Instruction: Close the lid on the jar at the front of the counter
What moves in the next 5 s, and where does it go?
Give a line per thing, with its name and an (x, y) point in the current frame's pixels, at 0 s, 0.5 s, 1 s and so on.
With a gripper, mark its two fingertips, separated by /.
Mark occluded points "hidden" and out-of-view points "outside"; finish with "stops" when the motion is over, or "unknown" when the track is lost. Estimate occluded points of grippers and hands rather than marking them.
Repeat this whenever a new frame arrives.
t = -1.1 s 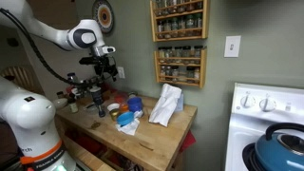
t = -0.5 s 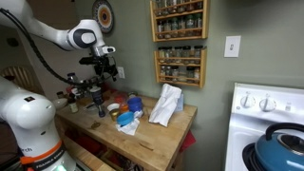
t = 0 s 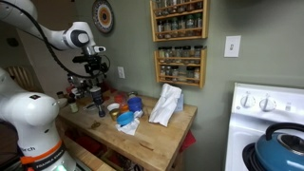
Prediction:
gripper: (106, 78)/(95, 79) (90, 81)/(77, 81) (90, 79)/(78, 80) (82, 82)/(69, 83) (77, 86)/(65, 87) (75, 89)/(68, 90) (73, 92)/(72, 92) (72, 92)/(72, 92) (72, 94)/(72, 94) stops

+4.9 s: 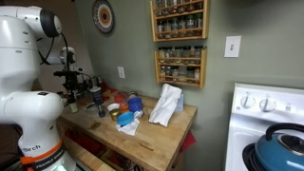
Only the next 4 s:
gripper: (74, 95)/(74, 95) (74, 96)/(74, 96) (74, 98)/(74, 98) (74, 97)/(74, 97) (71, 98)/(71, 98) (70, 99)/(70, 99) (71, 100)/(71, 100) (71, 99)/(71, 99) (74, 92)/(66, 92)

